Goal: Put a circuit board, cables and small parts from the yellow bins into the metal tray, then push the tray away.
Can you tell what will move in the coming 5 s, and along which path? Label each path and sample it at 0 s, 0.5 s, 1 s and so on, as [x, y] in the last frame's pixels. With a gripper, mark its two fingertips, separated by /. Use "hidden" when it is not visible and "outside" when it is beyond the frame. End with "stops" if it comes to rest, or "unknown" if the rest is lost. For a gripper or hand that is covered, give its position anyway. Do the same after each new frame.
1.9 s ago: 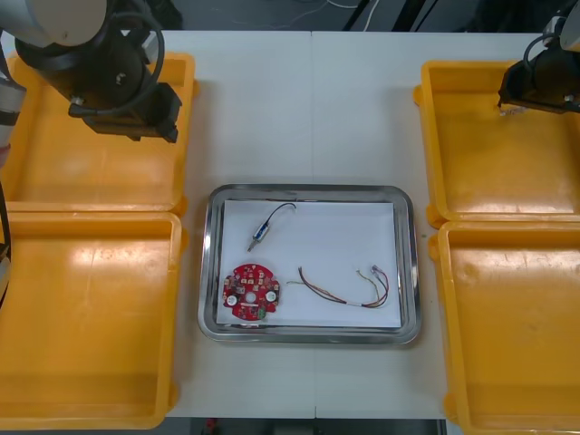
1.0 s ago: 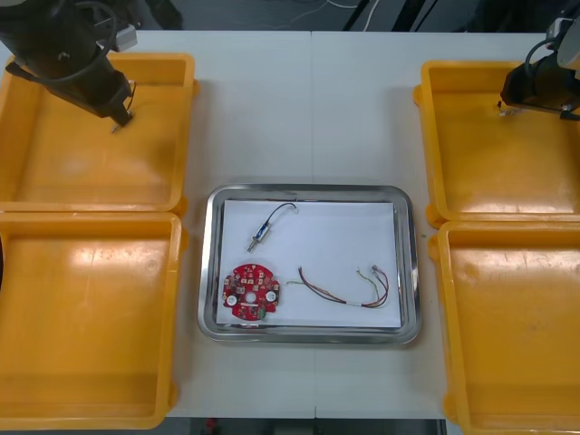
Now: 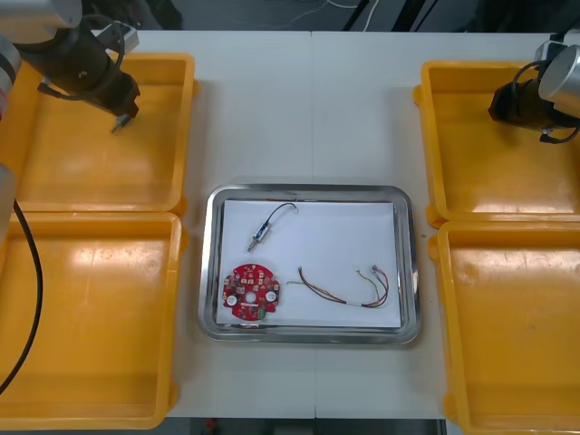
grey metal solenoid: [125, 115] [125, 115] [125, 115] [126, 116] [130, 119] [134, 119] [140, 112] [146, 110] [152, 125] [156, 141] [154, 146]
blue and white twisted cable: hidden hidden hidden hidden hidden [526, 127] [526, 131] [521, 138] [502, 152] stops
robot's left gripper: [136, 116]/[113, 106] [139, 121]/[119, 107] [142, 131]/[122, 118] [141, 128]/[128, 120] [137, 127]/[131, 123] [145, 138]/[139, 135] [144, 112]/[139, 108] [154, 114]/[147, 111] [162, 129]/[155, 125] [164, 150]/[156, 147] [161, 154]/[152, 152]
robot's right gripper: [492, 113]/[516, 119] [503, 114]/[504, 114] [499, 111]/[500, 111] [502, 113]/[503, 113] [507, 134]/[507, 134] [519, 143]/[520, 143] [521, 152]/[522, 152] [515, 157]/[517, 158] [502, 158]/[530, 163] [502, 150]/[529, 156] [501, 128]/[528, 134]

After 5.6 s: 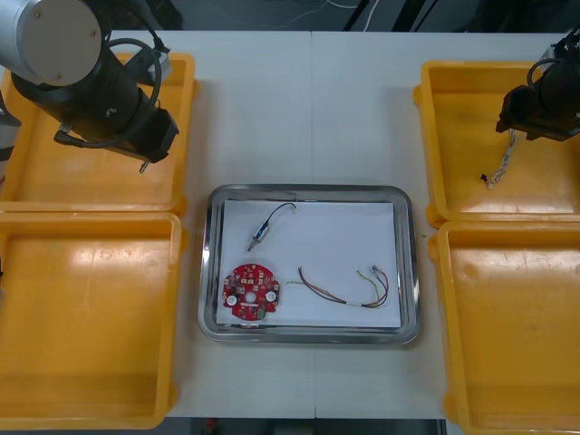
blue and white twisted cable: [502, 152] [502, 152] [502, 152] [502, 152] [503, 153] [521, 150] [539, 146] [556, 147] [532, 155] [470, 203] [410, 225]
robot's right gripper: [497, 132]/[523, 140] [496, 146]/[521, 154] [494, 150]/[519, 158] [495, 152]/[516, 159] [504, 156]/[505, 156] [517, 140]/[518, 140] [541, 143]/[542, 143] [564, 140]/[565, 140] [533, 154]/[534, 154] [476, 201]/[476, 200] [416, 225]/[416, 224]

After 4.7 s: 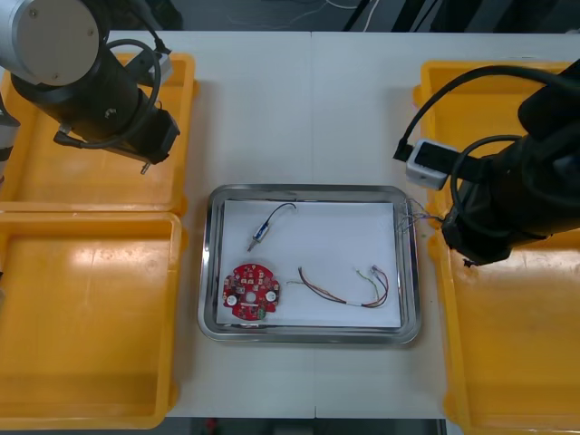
blue and white twisted cable: [441, 228] [390, 222] [369, 226] [353, 227] stops
robot's right gripper: [448, 226]/[448, 225] [396, 219]/[396, 218] [371, 213]/[371, 212] [351, 221]/[351, 220] [346, 221]/[346, 220] [346, 231]/[346, 226] [350, 244]/[348, 216] [367, 247]/[364, 216] [385, 198]/[391, 165] [477, 172]/[497, 146] [562, 202]/outside

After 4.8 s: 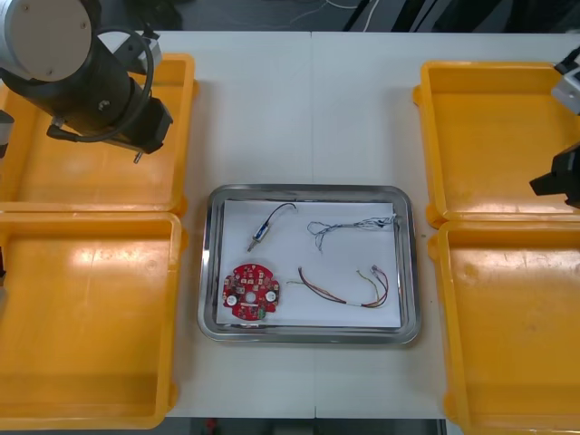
grey metal solenoid: [145, 141] [187, 159] [232, 198] hidden hidden hidden hidden hidden [283, 230] stops
robot's left gripper: [153, 146]/[144, 144] [191, 161]/[182, 160] [237, 199]/[229, 198] [276, 216]/[268, 215] [288, 228]/[280, 226] [287, 230]/[279, 228] [296, 230]/[268, 225] [291, 224]/[263, 219] [252, 202]/[221, 201] [189, 169]/[156, 172] [106, 176]/[72, 177]
robot's right gripper: [534, 189]/[564, 173] [577, 218]/outside outside outside outside outside outside outside outside [530, 235]/[563, 227] [446, 249]/[472, 226]

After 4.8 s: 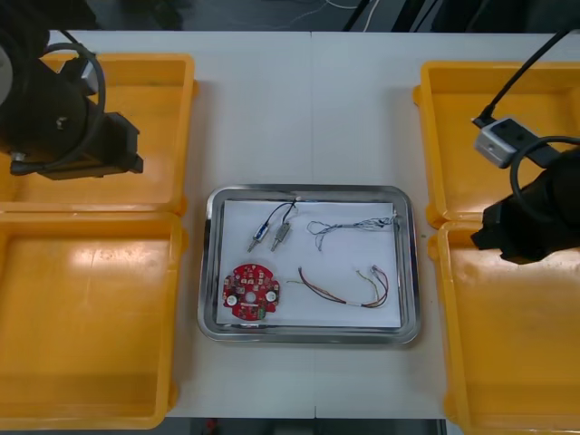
robot's left gripper: [141, 169]/[108, 173] [69, 194]/[34, 196] [38, 223]/[0, 226] [29, 236]/outside stops
robot's right gripper: [478, 241]/[506, 224] [411, 267]/[432, 239] [345, 286]/[351, 249] [335, 325]/[333, 289] [318, 335]/[316, 300] [311, 359]/[309, 325] [303, 360]/[302, 328] [296, 353]/[295, 321] [307, 349]/[306, 318] [314, 352]/[313, 320] [313, 352]/[312, 321]

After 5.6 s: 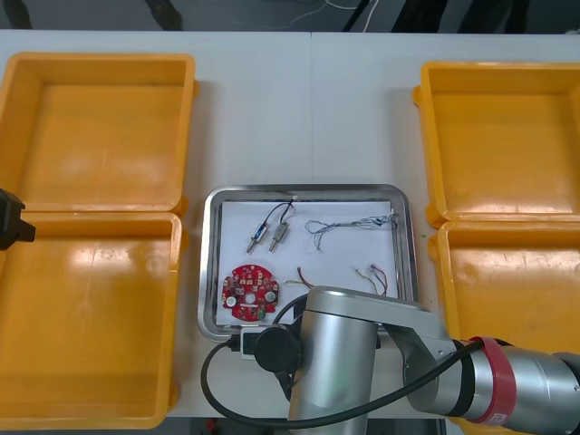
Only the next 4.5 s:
metal tray with white liner: [307, 263] [308, 241] [309, 219] [307, 198] [311, 182] [315, 165] [308, 144] [309, 125] [320, 110] [316, 96]
red circuit board: [250, 293] [251, 272] [252, 250] [251, 229] [256, 213] [260, 196] [255, 173] [257, 152] [268, 134] [266, 120]
blue and silver solenoid: [262, 230] [262, 211] [261, 192] [258, 174] [263, 159] [268, 143] [264, 124] [266, 105] [279, 88] [278, 76]
grey metal solenoid: [281, 230] [281, 210] [280, 190] [276, 171] [282, 156] [286, 141] [281, 121] [283, 104] [295, 88] [295, 76]
red, black and yellow cable: [343, 289] [344, 266] [344, 243] [342, 220] [345, 205] [348, 189] [341, 167] [343, 148] [353, 133] [351, 121]
blue and white twisted cable: [347, 227] [345, 207] [343, 186] [339, 165] [344, 152] [348, 137] [342, 118] [344, 101] [357, 88] [355, 77]
robot's right gripper: [313, 342]/[312, 332] [309, 328]/[309, 319] [318, 291]/[317, 283] [316, 264]/[315, 256] [323, 247]/[323, 240] [322, 231]/[321, 224] [316, 204]/[316, 198] [315, 182]/[315, 175] [323, 168]/[323, 162] [318, 153]/[319, 147]

